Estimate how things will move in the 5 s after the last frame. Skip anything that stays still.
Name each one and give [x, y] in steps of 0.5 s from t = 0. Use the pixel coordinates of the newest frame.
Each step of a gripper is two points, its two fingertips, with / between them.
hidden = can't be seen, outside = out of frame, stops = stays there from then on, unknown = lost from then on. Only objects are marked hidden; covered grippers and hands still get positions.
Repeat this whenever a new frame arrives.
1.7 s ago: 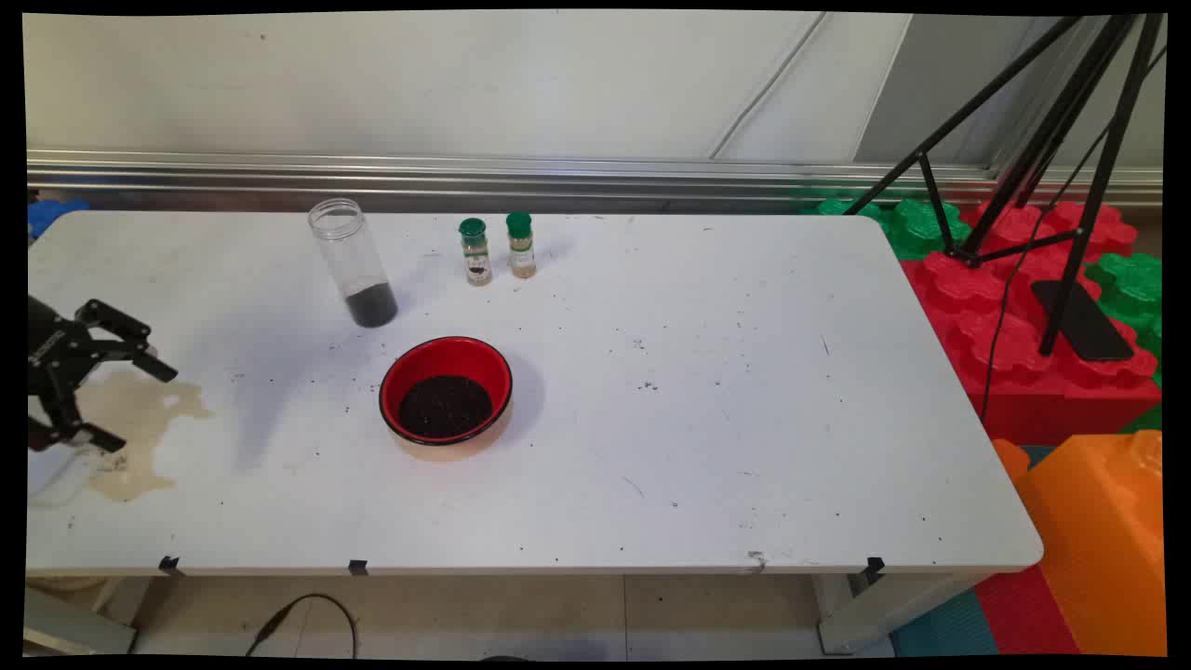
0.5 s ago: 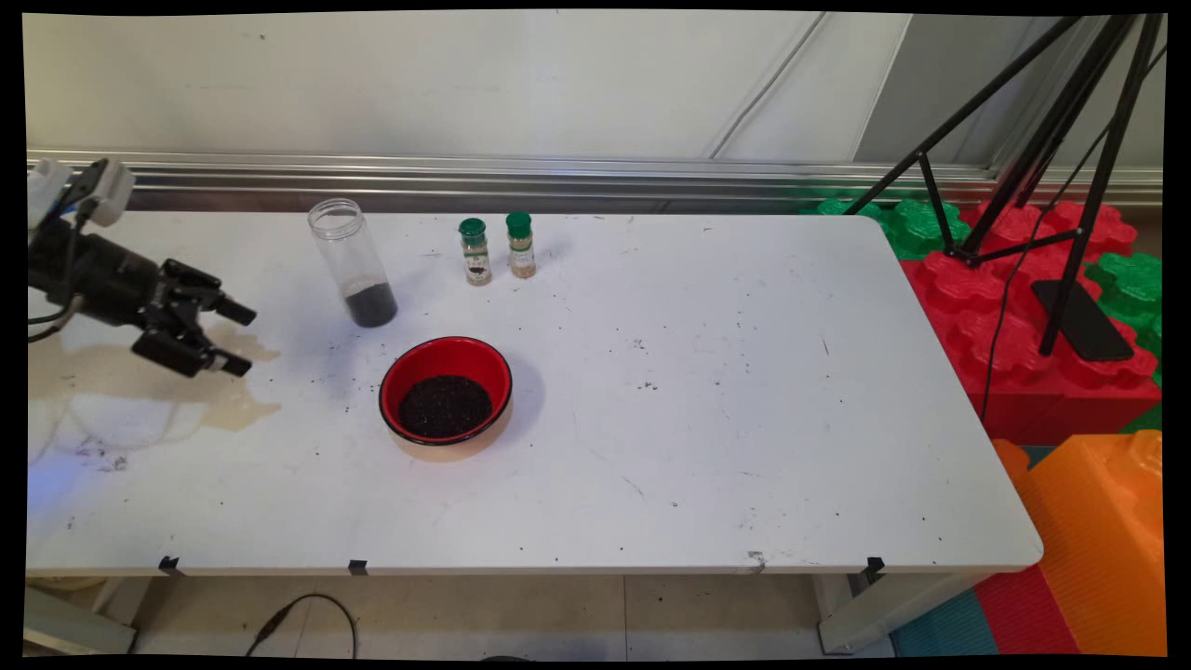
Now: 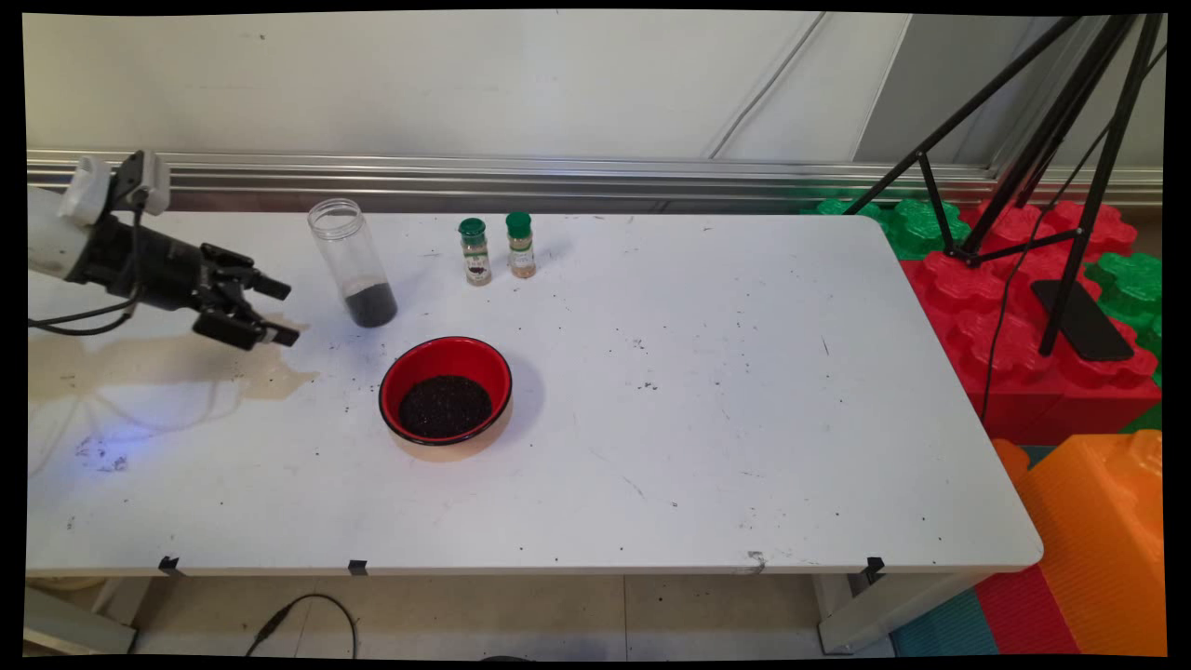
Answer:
black two-finger gripper: [296, 339]/[288, 292] [317, 324]/[304, 279] [338, 309]/[319, 266] [351, 303]/[331, 261] [358, 303]/[339, 261] [365, 305]/[347, 261] [371, 303]/[355, 258] [376, 298]/[359, 254] [378, 294]/[361, 249] [383, 282]/[371, 253] [383, 277]/[373, 248]

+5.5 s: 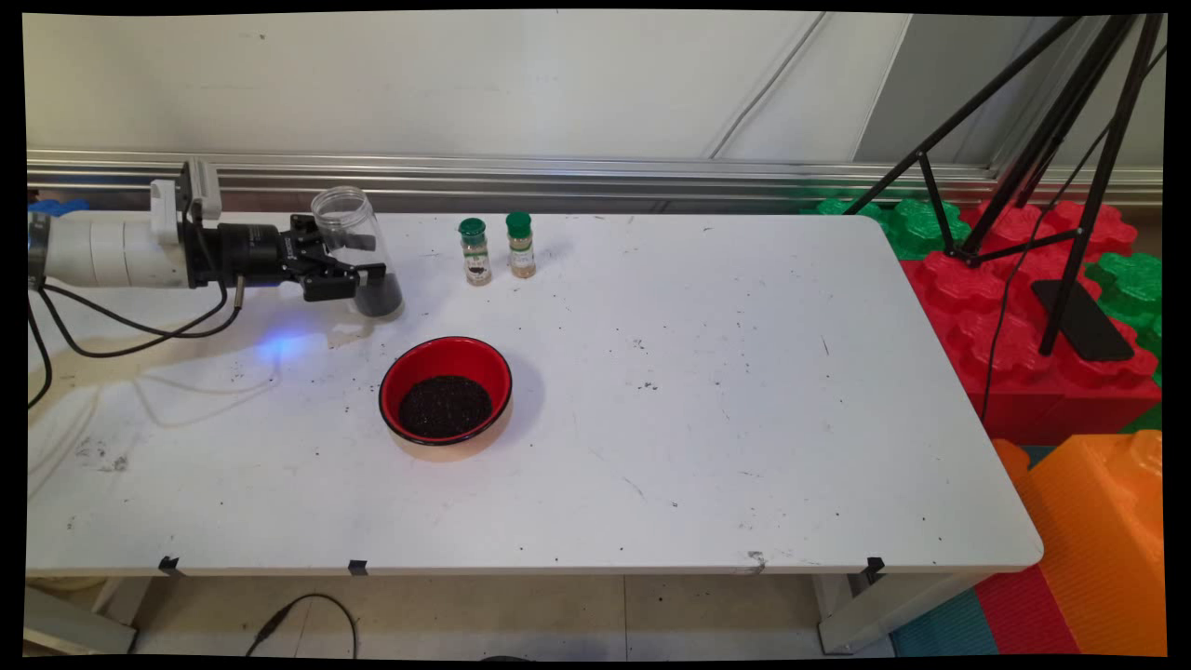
clear plastic jar: [357, 251] [361, 239] [364, 227] [373, 213] [389, 206] [400, 205] [412, 205] [420, 213] [428, 223] [436, 233] [438, 241]
black two-finger gripper: [383, 272]/[374, 242] [386, 260]/[377, 230] [389, 247]/[379, 217] [396, 235]/[387, 200] [409, 230]/[402, 188] [422, 231]/[414, 184] [434, 232]/[426, 181] [443, 240]/[440, 189] [449, 249]/[453, 198] [449, 259]/[462, 209] [451, 262]/[468, 222]

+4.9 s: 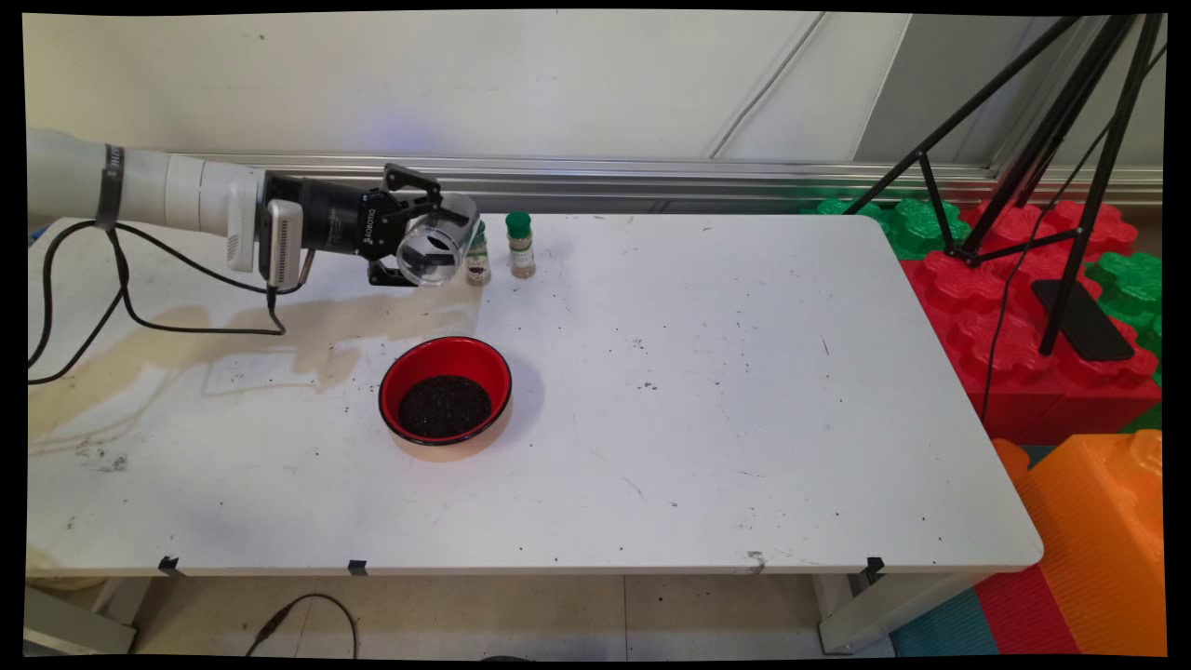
clear plastic jar: [437, 240] [439, 244] [439, 247] [444, 252] [448, 256] [451, 261] [454, 264] [459, 269] [463, 271] stops
black two-finger gripper: [450, 262]/[467, 220] [452, 262]/[471, 227] [452, 261]/[471, 233] [457, 262]/[474, 240] [463, 262]/[476, 248] [468, 265]/[479, 254] [472, 267]/[481, 260] [477, 269]/[484, 265] [481, 271]/[487, 266] [485, 273]/[491, 270] [488, 275]/[496, 274]

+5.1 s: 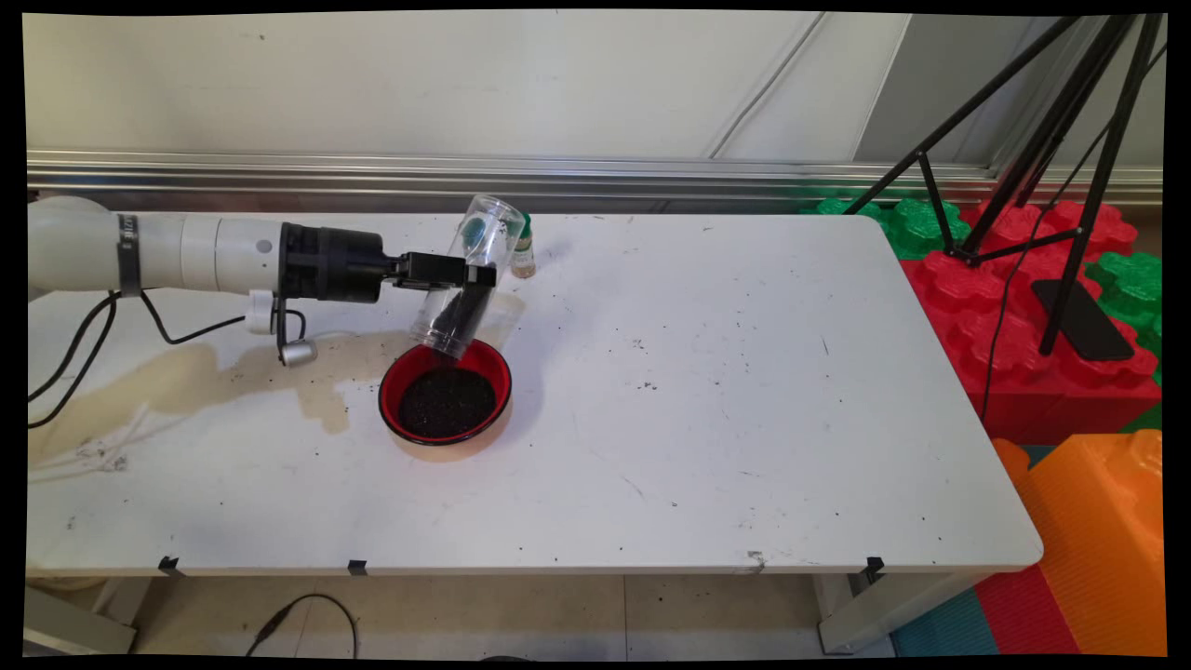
clear plastic jar: [469, 275] [469, 279] [467, 279] [465, 279] [463, 279] [463, 274] [459, 265] [454, 253] [446, 243] [441, 238] [436, 238]
black two-finger gripper: [489, 275]/[497, 275] [489, 277]/[495, 283] [488, 276]/[493, 286] [486, 274]/[491, 288] [484, 272]/[489, 290] [483, 266]/[489, 285] [477, 257]/[484, 275] [473, 245]/[478, 263] [466, 237]/[471, 256] [460, 232]/[465, 252] [455, 233]/[459, 254]

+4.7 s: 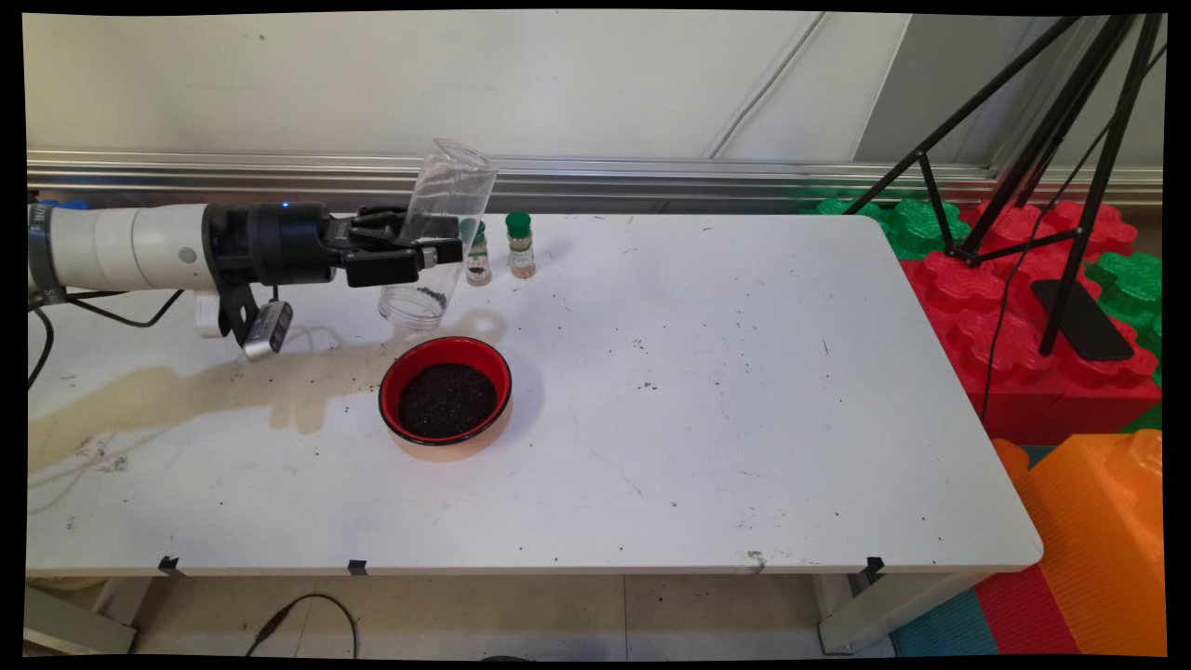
clear plastic jar: [439, 236] [434, 241] [431, 256] [425, 252] [416, 234] [405, 222] [396, 216] [391, 209] [358, 122] [354, 98] [372, 121]
black two-finger gripper: [458, 231]/[462, 251] [452, 236]/[458, 258] [450, 250]/[454, 268] [446, 251]/[450, 255] [439, 241]/[443, 226] [430, 233]/[434, 204] [424, 231]/[430, 188] [419, 226]/[425, 178] [402, 146]/[393, 83] [402, 128]/[390, 60] [413, 156]/[409, 93]

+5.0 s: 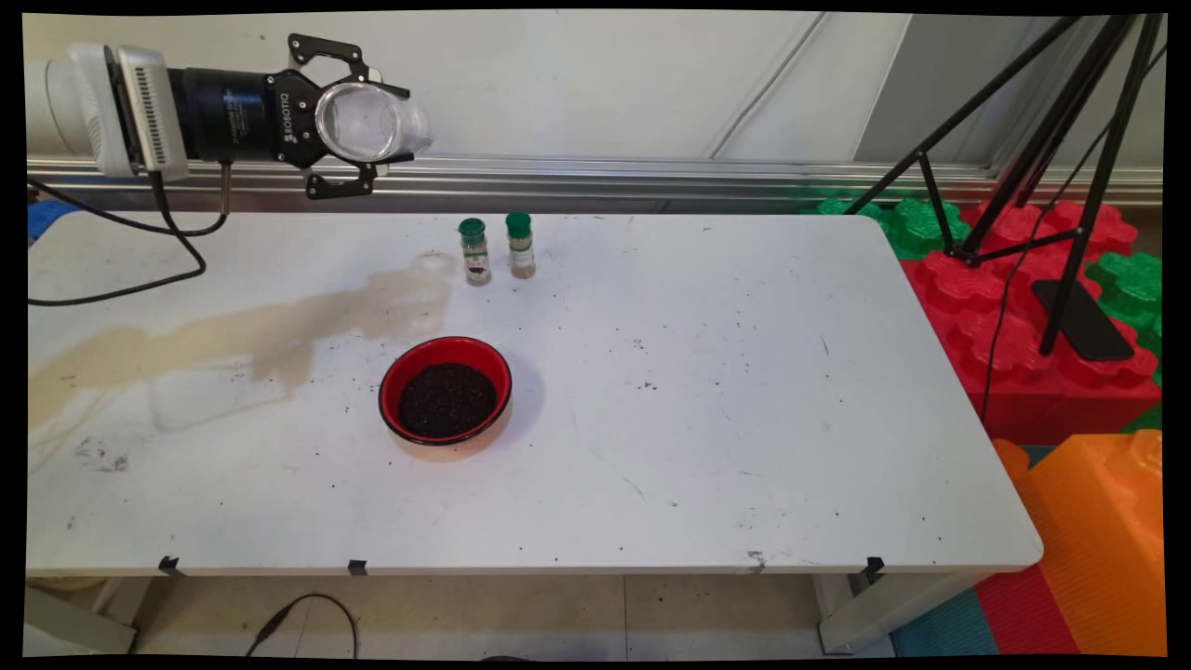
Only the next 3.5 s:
clear plastic jar: [372, 121] [375, 124] [373, 140] [371, 159] [369, 178] [368, 198] [374, 219] [381, 231]
black two-finger gripper: [413, 156]/[409, 93] [412, 165]/[408, 103] [409, 181]/[398, 122] [406, 198]/[389, 142] [401, 212]/[384, 161] [397, 225]/[380, 180] [401, 235]/[384, 196] [407, 242]/[391, 209]

